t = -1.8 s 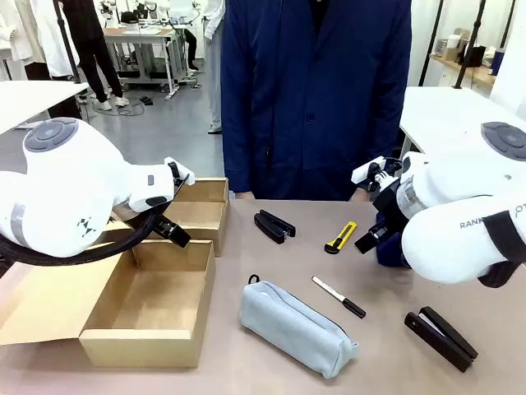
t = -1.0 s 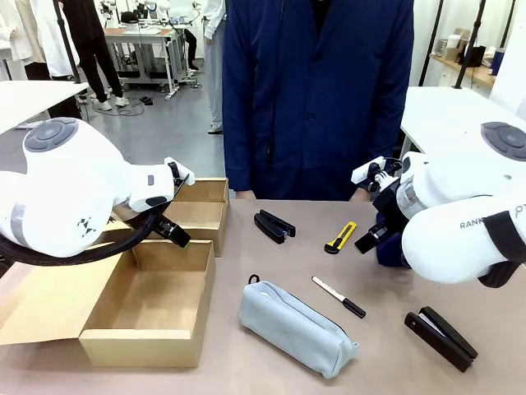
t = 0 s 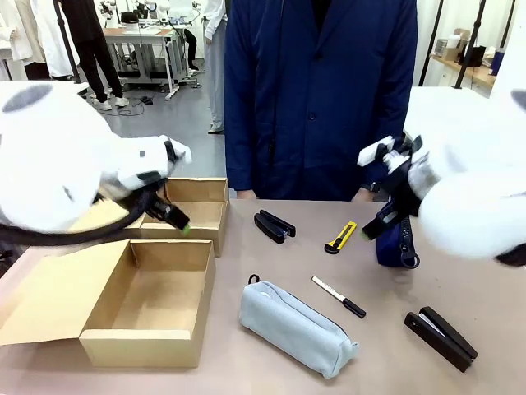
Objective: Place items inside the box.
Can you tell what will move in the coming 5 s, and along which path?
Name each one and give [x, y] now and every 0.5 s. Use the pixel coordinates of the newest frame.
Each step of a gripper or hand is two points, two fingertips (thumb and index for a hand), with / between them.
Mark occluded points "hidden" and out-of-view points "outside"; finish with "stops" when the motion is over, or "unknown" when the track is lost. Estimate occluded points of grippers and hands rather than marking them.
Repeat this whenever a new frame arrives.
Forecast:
large black stapler: [441, 339] [441, 339] [441, 339] [441, 339] [441, 339] [441, 339] [441, 339] [441, 339] [386, 236] [304, 170] [253, 161]
hand on the left: [256, 208]/[250, 220] [257, 209]/[251, 221] [257, 209]/[251, 221] [257, 210]/[251, 221] [256, 210]/[249, 221] [254, 208]/[248, 219] [250, 200]/[244, 211] [251, 197]/[244, 205] [255, 196]/[248, 200] [281, 149]/[284, 181] [257, 147]/[245, 174]
hand on the right: [351, 208]/[357, 221] [352, 209]/[358, 221] [352, 209]/[358, 221] [352, 209]/[358, 221] [334, 188]/[335, 199] [384, 238]/[391, 258] [413, 329]/[458, 357] [426, 339]/[455, 370] [377, 228]/[390, 267] [306, 162]/[309, 189] [305, 153]/[299, 169]
robot's left gripper: [189, 232]/[161, 215] [104, 151]/[90, 160] outside outside outside stops
robot's right gripper: [388, 217]/[361, 237] [501, 191]/[477, 186] outside outside outside outside outside outside outside outside [487, 221]/[444, 210]

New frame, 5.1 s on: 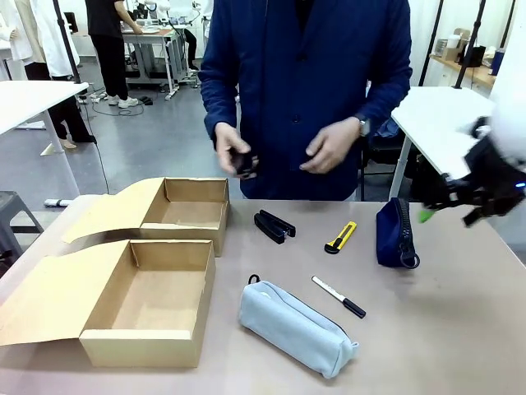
large black stapler: [244, 162] [184, 198] [182, 209] [182, 214] stops
navy pencil case: [396, 234] [396, 234] [396, 234] [396, 234] [396, 234] [396, 234] [396, 234] [397, 231] [446, 234] [499, 272] [489, 268]
white marker with black cap: [339, 297] [339, 297] [339, 297] [339, 297] [339, 297] [339, 297] [339, 297] [339, 297] [339, 297] [325, 280] [267, 205]
hand on the left: [249, 150]/[233, 173] [197, 187]/[177, 200] [218, 163]/[210, 173] [223, 186]/[216, 196] [223, 193]/[215, 203] [222, 199]/[214, 209] [234, 196]/[226, 201] [275, 186]/[273, 199] [336, 268]/[339, 289] [328, 264]/[332, 282] [276, 194]/[281, 208]
hand on the right: [308, 153]/[301, 167] [342, 202]/[348, 213] [336, 203]/[341, 215] [333, 204]/[339, 216] [332, 205]/[338, 216] [332, 206]/[338, 217] [337, 207]/[342, 219] [346, 207]/[352, 219] [353, 202]/[358, 214] [352, 201]/[357, 212] [349, 205]/[355, 216]
robot's right gripper: [464, 225]/[421, 218] [465, 225]/[421, 218] [435, 213]/[392, 211] [421, 216]/[382, 213] [423, 221]/[385, 218] [408, 241]/[380, 237] [397, 236]/[389, 235] [398, 233]/[394, 232] [440, 234]/[437, 234] [522, 273]/[517, 272] [510, 273]/[506, 272]

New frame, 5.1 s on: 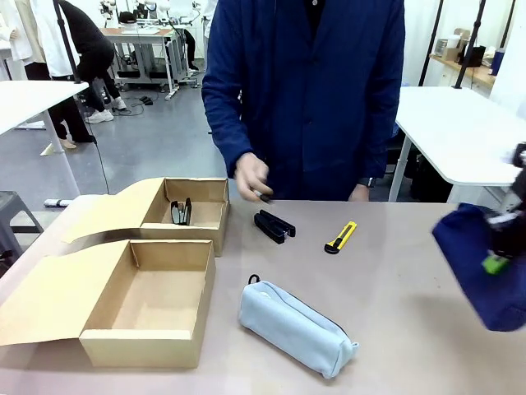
navy pencil case: [487, 267] [310, 262] [145, 253] [133, 269] [130, 282] [140, 291] [148, 293] [155, 290] stops
white marker with black cap: [255, 190] [176, 202] hidden hidden hidden hidden hidden hidden hidden hidden hidden
yellow utility knife: [340, 238] hidden [340, 238] [340, 238] [340, 238] [340, 238] [340, 238] [340, 238] [340, 238] [341, 236] [315, 222]
hand on the left: [266, 180]/[271, 193] [184, 193]/[178, 200] outside outside outside outside outside outside outside [252, 203]/[245, 214] [244, 196]/[236, 207]
hand on the right: [348, 206]/[354, 217] outside [342, 207]/[348, 219] [340, 207]/[346, 219] [337, 207]/[343, 219] [332, 207]/[339, 219] outside outside [335, 224]/[342, 235] [334, 225]/[340, 238] [333, 218]/[338, 232]
robot's right gripper: [491, 269]/[486, 269] [317, 258]/[313, 257] [163, 242]/[158, 240] [131, 268]/[127, 267] [148, 265]/[144, 264] [155, 276]/[151, 275] [157, 287]/[154, 286] [173, 288]/[138, 282] [170, 291]/[131, 285] [171, 286]/[121, 281] [189, 292]/[128, 289]

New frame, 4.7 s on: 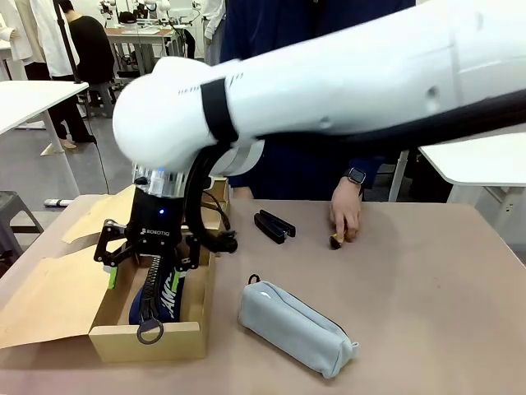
yellow utility knife: [342, 235] [297, 214] [252, 193] [213, 181] [201, 206] [200, 218] stops
hand on the left: [252, 203]/[245, 214] [239, 192]/[231, 202] [225, 180]/[216, 189] [209, 179]/[197, 188] [197, 200]/[177, 209] [214, 186]/[198, 194] [228, 186]/[218, 195] [231, 197]/[222, 207] outside outside [253, 171]/[251, 183]
hand on the right: [333, 225]/[339, 240] [333, 213]/[337, 226] [333, 200]/[335, 211] [337, 193]/[339, 204] [348, 203]/[353, 214] [345, 206]/[350, 217] [336, 206]/[342, 218] [331, 205]/[337, 216] [331, 204]/[337, 215] [335, 205]/[341, 217] [344, 207]/[349, 218]
robot's right gripper: [170, 289]/[114, 285] [191, 294]/[130, 291] [201, 259]/[145, 245] [318, 204]/[287, 155] [446, 253]/[443, 194] [448, 281]/[462, 240] [455, 268]/[467, 223] [455, 269]/[467, 224] [451, 270]/[460, 227] [385, 243]/[365, 225] [377, 246]/[340, 234]

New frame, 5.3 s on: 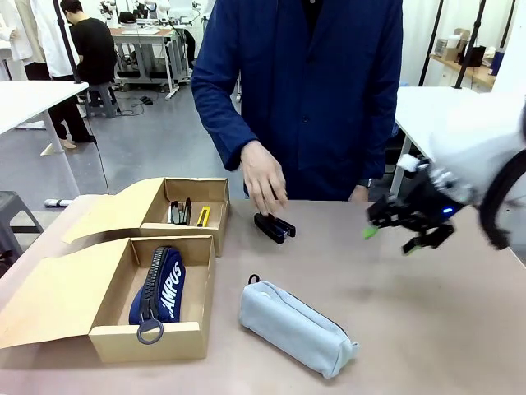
light blue pencil case: [297, 328] [297, 328] [295, 331] [252, 266] [209, 202] [186, 186] [190, 206] [196, 214] [199, 214] stops
hand on the left: [284, 188]/[285, 207] [312, 265]/[319, 288] [305, 307]/[316, 336] [267, 245]/[259, 262] [230, 184]/[201, 189] [206, 176]/[177, 172] [214, 197]/[192, 199] [211, 214]/[199, 220] [206, 214]/[201, 222] [193, 186]/[188, 195] [195, 174]/[190, 182]
hand on the right: [348, 207]/[354, 218] [353, 203]/[358, 215] [355, 201]/[360, 212] outside outside outside [348, 208]/[353, 220] [346, 208]/[352, 219] [344, 207]/[349, 218] [341, 207]/[346, 218] [335, 206]/[341, 218]
robot's right gripper: [399, 253]/[362, 238] [511, 261]/[485, 232] [492, 277]/[471, 244] [467, 271]/[444, 241] [382, 257]/[349, 236] [328, 236]/[292, 230] [288, 225]/[253, 227] [288, 216]/[255, 217] [288, 214]/[256, 215] [291, 217]/[264, 228] [290, 216]/[263, 226]

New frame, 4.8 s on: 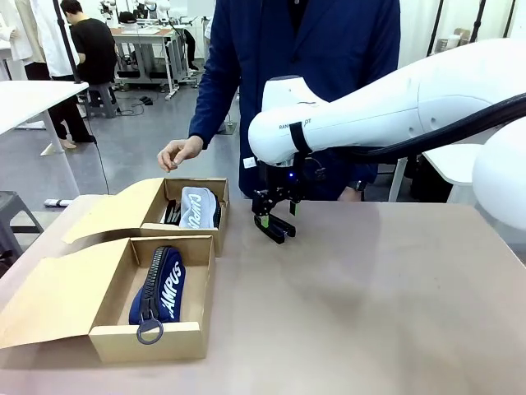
small black stapler: [275, 226] [275, 226] [276, 226] [276, 225] [286, 226] [331, 233] [415, 262] [412, 259] [368, 264] [370, 263] [399, 259]
cardboard box with lid: [168, 215] [168, 215] [168, 215] [168, 215] [168, 215] [168, 215] [168, 215] [167, 212] [173, 206] [181, 206] [184, 211]
hand on the left: [177, 162]/[172, 169] [224, 193]/[216, 202] outside outside outside outside [186, 156]/[178, 171] [159, 152]/[159, 169] [152, 119]/[148, 144] [190, 131]/[179, 144] [218, 163]/[209, 167]
hand on the right: [338, 207]/[344, 218] [330, 206]/[336, 217] [332, 206]/[338, 217] [333, 206]/[339, 218] [334, 207]/[340, 218] outside [182, 157]/[173, 165] [128, 182]/[124, 207] [121, 158]/[111, 190] [173, 166]/[167, 189] [210, 195]/[207, 210]
robot's right gripper: [292, 216]/[265, 226] [286, 221]/[262, 232] [274, 230]/[270, 232] [278, 226]/[267, 231] [279, 225]/[269, 228] [337, 239]/[319, 238] [416, 265]/[396, 254] [420, 261]/[401, 251] [373, 267]/[355, 258] [356, 265]/[337, 255] [414, 266]/[397, 252]

